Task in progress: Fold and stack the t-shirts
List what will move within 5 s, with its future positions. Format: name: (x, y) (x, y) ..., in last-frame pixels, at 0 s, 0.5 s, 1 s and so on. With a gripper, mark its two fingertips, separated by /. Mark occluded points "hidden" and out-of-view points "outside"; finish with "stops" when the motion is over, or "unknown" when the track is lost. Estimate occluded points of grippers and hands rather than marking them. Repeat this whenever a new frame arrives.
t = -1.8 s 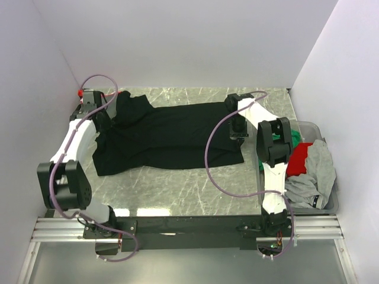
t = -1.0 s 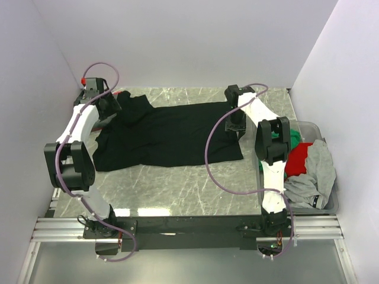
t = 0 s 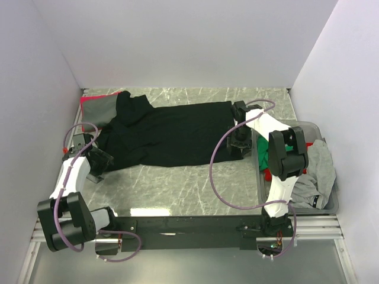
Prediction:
black t-shirt: (163, 134) (163, 134) (164, 134) (164, 135) (164, 144) (164, 155) stops
robot's left gripper: (103, 178)/(112, 164) (102, 178)/(109, 166) (103, 167)/(105, 164) (98, 164)/(98, 164) (94, 169)/(94, 169) (93, 177)/(93, 177) (83, 187)/(92, 172) (108, 170)/(115, 162) (125, 176)/(132, 170) (129, 174)/(132, 172) (136, 164)/(136, 164)
robot's right gripper: (231, 154)/(242, 156) (232, 156)/(242, 157) (234, 158)/(241, 159) (238, 160)/(238, 160) (238, 175)/(238, 175) (241, 193)/(241, 193) (238, 191)/(246, 192) (227, 174)/(235, 175) (224, 178)/(232, 179) stops

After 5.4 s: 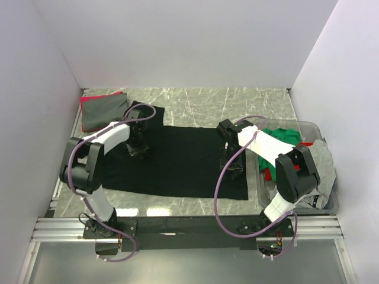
black t-shirt: (163, 157) (163, 157) (163, 157) (163, 158) (162, 164) (162, 172) (162, 172) (162, 172) (162, 172) (158, 172) (158, 172)
robot's left gripper: (143, 157)/(143, 157) (146, 153)/(151, 151) (123, 151)/(141, 142) (112, 172)/(124, 157) (110, 182)/(119, 164) (109, 193)/(117, 174) (101, 164)/(111, 146) (124, 157)/(137, 144) (121, 163)/(136, 151) (116, 162)/(130, 150) (119, 152)/(134, 141)
robot's right gripper: (223, 178)/(231, 179) (223, 178)/(232, 179) (215, 166)/(224, 167) (211, 168)/(219, 168) (212, 179)/(220, 179) (215, 188)/(223, 187) (210, 167)/(219, 166) (219, 176)/(228, 176) (218, 179)/(227, 178) (213, 178)/(222, 178) (230, 147)/(239, 148)

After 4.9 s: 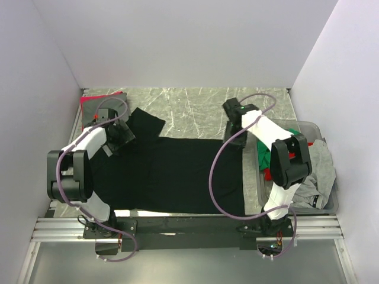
robot's left gripper: (119, 153)/(134, 142) (118, 142)/(133, 130) (118, 142)/(133, 130) (118, 142)/(133, 130) (118, 142)/(133, 130) (118, 129)/(133, 118) (128, 120)/(142, 112) (133, 107)/(143, 104) (137, 106)/(145, 104) (136, 108)/(143, 107) (136, 108)/(141, 107)
robot's right gripper: (229, 148)/(238, 149) (234, 141)/(242, 142) (237, 138)/(244, 139) (236, 140)/(243, 142) (237, 141)/(239, 142) (239, 144)/(239, 144) (240, 141)/(240, 141) (240, 143)/(240, 143) stops

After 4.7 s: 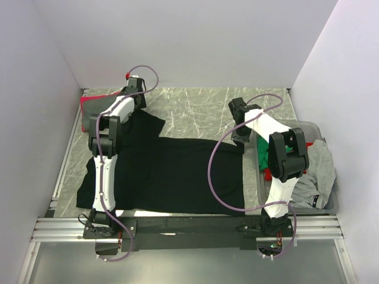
black t-shirt: (158, 172) (158, 172) (158, 172) (159, 168) (161, 163) (164, 158) (162, 161) (159, 166) stops
robot's left gripper: (136, 107)/(142, 106) (135, 108)/(141, 107) (138, 108)/(138, 108) (140, 105)/(140, 105) (139, 96)/(139, 96) (138, 86)/(138, 86) (129, 111)/(129, 111) (113, 133)/(113, 133) (123, 150)/(124, 149) (126, 152)/(129, 149) (126, 155)/(130, 151)
robot's right gripper: (240, 146)/(240, 146) (239, 146)/(239, 146) (239, 145)/(239, 145) (239, 140)/(239, 140) (239, 131)/(239, 131) (241, 125)/(241, 125) (241, 140)/(241, 140) (243, 160)/(243, 160) stops

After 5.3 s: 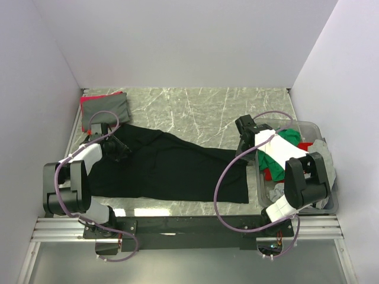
robot's left gripper: (127, 155)/(130, 151) (129, 156)/(131, 154) (130, 155)/(130, 155) (121, 145)/(121, 145) (109, 148)/(109, 148) (104, 157)/(104, 157) (104, 165)/(104, 165) (100, 167)/(100, 167) (111, 163)/(111, 163) (107, 152)/(107, 152) (108, 150)/(108, 150)
robot's right gripper: (242, 162)/(242, 162) (242, 163)/(242, 163) (242, 163)/(242, 163) (242, 165)/(242, 165) (243, 168)/(243, 168) (244, 168)/(244, 168) (244, 168)/(244, 168) (244, 169)/(244, 169) (227, 157)/(235, 158) (163, 161)/(168, 159) (132, 183)/(137, 180)

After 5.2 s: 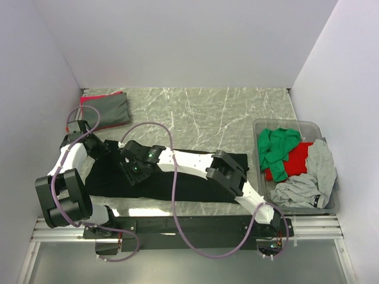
robot's left gripper: (109, 151)/(109, 151) (110, 152)/(110, 152) (111, 154)/(111, 154) (112, 156)/(112, 156) (112, 157)/(112, 157) (112, 155)/(112, 155) (113, 154)/(113, 154) (113, 154)/(113, 154) (113, 153)/(113, 153) (114, 165)/(114, 165) (112, 177)/(112, 177)
robot's right gripper: (130, 184)/(136, 181) (129, 181)/(135, 177) (130, 177)/(130, 177) (139, 172)/(139, 172) (130, 167)/(130, 167) (129, 174)/(132, 173) (126, 178)/(132, 174) (128, 175)/(132, 174) (134, 171)/(134, 171) (143, 162)/(143, 162) (153, 177)/(153, 177)

